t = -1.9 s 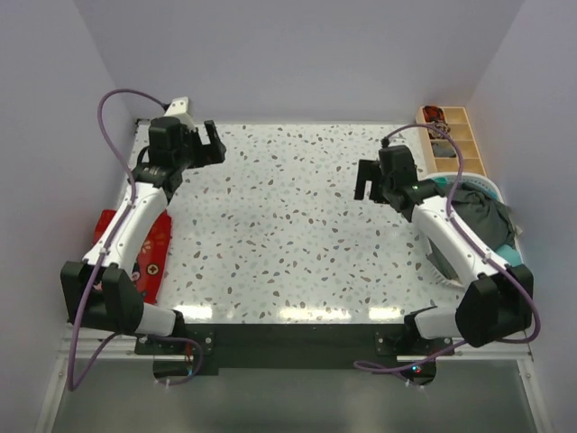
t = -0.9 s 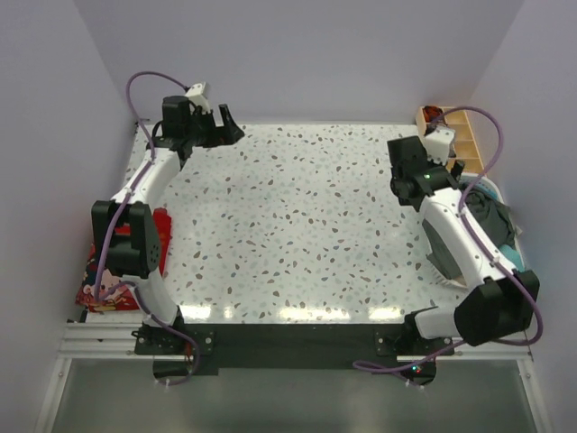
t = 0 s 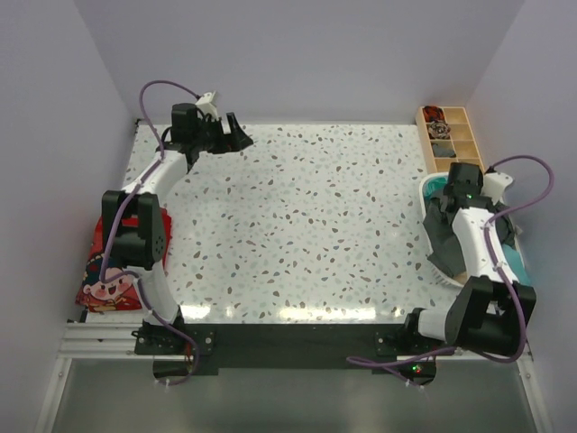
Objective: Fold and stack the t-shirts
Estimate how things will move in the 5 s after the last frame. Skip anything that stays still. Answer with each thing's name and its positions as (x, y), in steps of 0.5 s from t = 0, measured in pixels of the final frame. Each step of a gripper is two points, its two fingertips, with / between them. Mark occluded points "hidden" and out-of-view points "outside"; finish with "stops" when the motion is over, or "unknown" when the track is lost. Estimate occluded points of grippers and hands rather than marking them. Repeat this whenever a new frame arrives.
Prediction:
dark grey t-shirt: (466, 229) (439, 195) (426, 206) (435, 212) (439, 214) (439, 214) (439, 214) (358, 196) (286, 202) (258, 215) (258, 215)
teal t-shirt: (469, 198) (457, 202) (447, 201) stops
tan t-shirt: (467, 257) (455, 246) (452, 253) (456, 253) stops
robot's left gripper: (232, 143)/(252, 141) (236, 145)/(254, 143) (235, 143)/(254, 141) (236, 143)/(255, 141) (236, 143)/(255, 141) (243, 147)/(261, 145) (246, 145)/(265, 144) (247, 145)/(266, 144) (232, 144)/(253, 141) (235, 149)/(255, 147) (239, 154)/(259, 152)
robot's right gripper: (476, 226)/(477, 227) (454, 186)/(454, 186) (469, 189)/(469, 189) (504, 203)/(509, 208) (472, 188)/(485, 196) (469, 210)/(481, 217) (479, 200)/(479, 200) (387, 141)/(387, 141) (281, 177)/(289, 174) (359, 186)/(384, 184) (390, 210)/(415, 206)

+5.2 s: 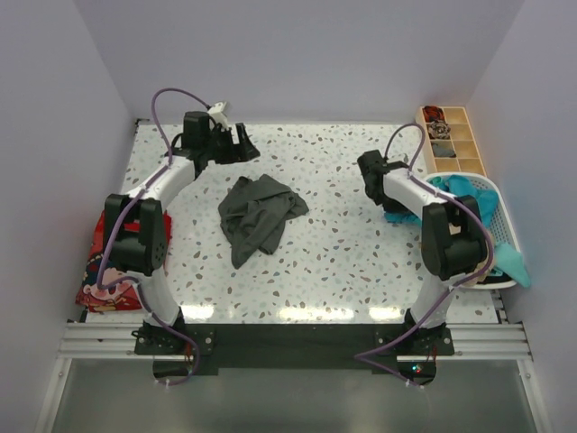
dark grey t-shirt: (258, 215) (258, 215) (258, 215) (258, 215) (258, 215) (258, 208) (268, 184) (287, 178) (287, 219) (291, 223) (291, 222)
robot's left gripper: (240, 155)/(259, 153) (241, 158)/(260, 156) (242, 159)/(261, 157) (224, 161)/(250, 157) (226, 181)/(251, 175) (248, 177)/(248, 177) (291, 100)/(291, 100) (313, 119)/(314, 119) (304, 213)/(304, 213) (288, 213)/(298, 217) (289, 223)/(294, 224)
robot's right gripper: (411, 211)/(411, 211) (453, 183)/(453, 183) (484, 208)/(504, 219) (401, 174)/(433, 184) (281, 201)/(305, 195) (282, 199)/(306, 193) (307, 214)/(330, 208) (365, 178)/(394, 179) (362, 182)/(392, 183) (333, 237)/(355, 241) (321, 238)/(328, 239)

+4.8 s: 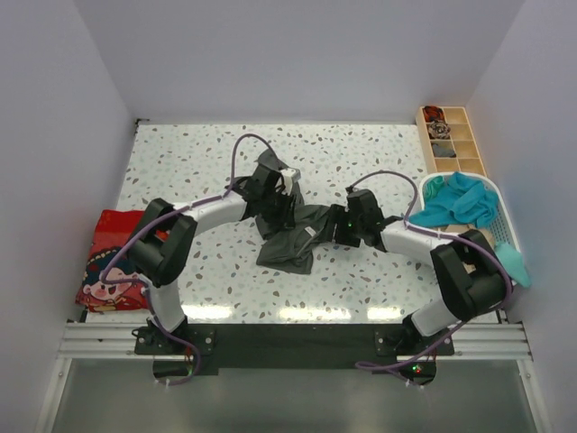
dark grey t-shirt: (291, 223) (292, 221) (297, 214) (299, 223) (302, 231) (302, 233) (302, 232) (326, 173) (301, 177) (317, 186) (324, 191)
robot's left gripper: (288, 223)/(295, 225) (288, 225)/(289, 226) (283, 242)/(283, 242) (288, 271)/(290, 272) (285, 243)/(299, 249) (278, 232)/(293, 238) (268, 224)/(283, 228) (264, 187)/(282, 189) (232, 173)/(254, 170) (255, 176)/(273, 174) (267, 161)/(277, 159)
robot's right gripper: (319, 237)/(335, 241) (331, 227)/(331, 227) (356, 167)/(356, 167) (363, 208)/(364, 208) (357, 236)/(374, 239) (352, 251)/(362, 254) (352, 243)/(352, 243) (337, 97)/(337, 97) (310, 133)/(310, 133) (370, 146)/(370, 146) (360, 164)/(360, 164)

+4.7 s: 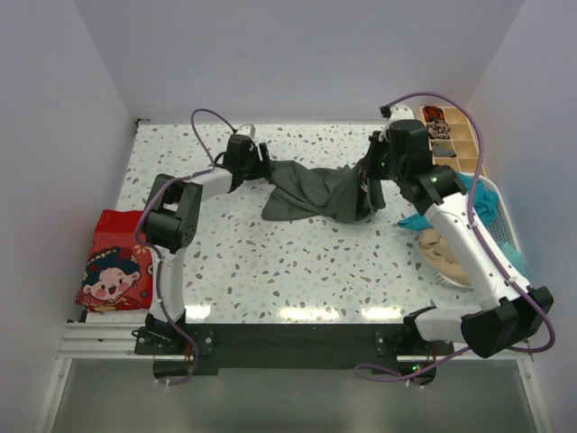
dark grey t-shirt: (325, 190) (324, 191) (318, 190) (303, 188) (288, 186) (278, 188) (269, 191) (280, 206) (288, 214) stops
robot's left gripper: (256, 171)/(274, 168) (274, 162)/(275, 162) (264, 143)/(264, 143) (200, 95)/(200, 95) (93, 119)/(93, 119) (139, 146)/(139, 146) (100, 145)/(100, 145) (144, 135)/(144, 135) (197, 132)/(197, 132) (205, 171)/(205, 171) (199, 174)/(199, 174)
robot's right gripper: (363, 161)/(363, 161) (359, 165)/(359, 165) (373, 158)/(373, 158) (416, 131)/(416, 131) (478, 133)/(478, 133) (409, 157)/(409, 157) (412, 163)/(412, 163) (400, 147)/(400, 147) (359, 147)/(359, 147) (372, 171)/(372, 171) (352, 209)/(363, 210)

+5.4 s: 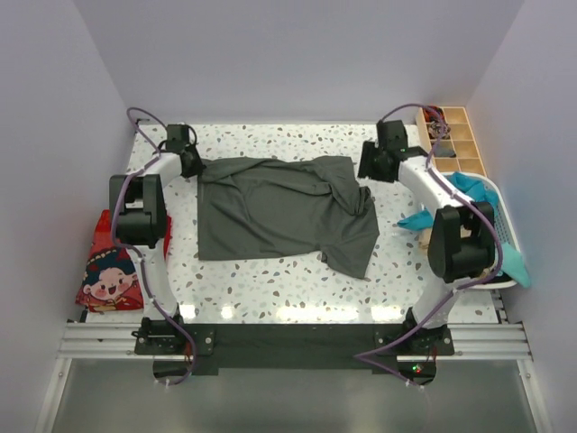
dark grey t-shirt: (287, 210) (287, 210) (287, 210) (287, 209) (292, 199) (297, 191) (297, 191) (296, 191) (295, 196) (292, 210) (285, 218)
robot's left gripper: (201, 171)/(201, 171) (204, 171)/(204, 171) (204, 171)/(204, 171) (203, 160)/(203, 160) (194, 140)/(194, 140) (193, 154)/(203, 148) (207, 151)/(221, 145) (231, 206)/(245, 202) (220, 220)/(234, 214) (213, 237)/(227, 231) (209, 253)/(225, 247)
robot's right gripper: (361, 176)/(376, 178) (346, 157)/(357, 162) (343, 164)/(344, 164) (348, 157)/(348, 157) (364, 105)/(364, 105) (349, 132)/(372, 138) (340, 139)/(363, 145) (327, 189)/(349, 193) (330, 201)/(353, 205) (340, 226)/(365, 229) (344, 231)/(370, 233)

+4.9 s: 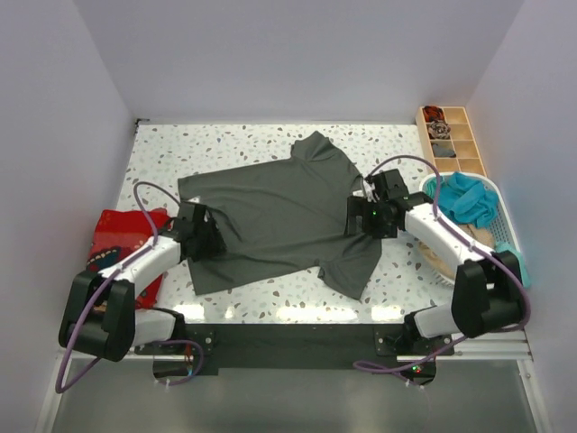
dark grey t-shirt: (285, 218) (285, 218) (281, 224) (284, 232) stops
robot's left gripper: (210, 254)/(226, 248) (210, 233)/(227, 226) (222, 199)/(238, 192) (230, 183)/(245, 177) (226, 172)/(245, 165) (186, 174)/(206, 162) (193, 176)/(211, 167) (202, 171)/(205, 170) (205, 169)/(205, 169) (206, 166)/(206, 166) (204, 177)/(204, 177)
robot's right gripper: (345, 234)/(372, 236) (335, 245)/(359, 248) (337, 259)/(361, 263) (334, 291)/(359, 294) (327, 210)/(358, 209) (338, 159)/(362, 166) (332, 151)/(349, 155) (339, 157)/(343, 158) (345, 152)/(345, 152) (349, 150)/(349, 150) (352, 168)/(352, 168)

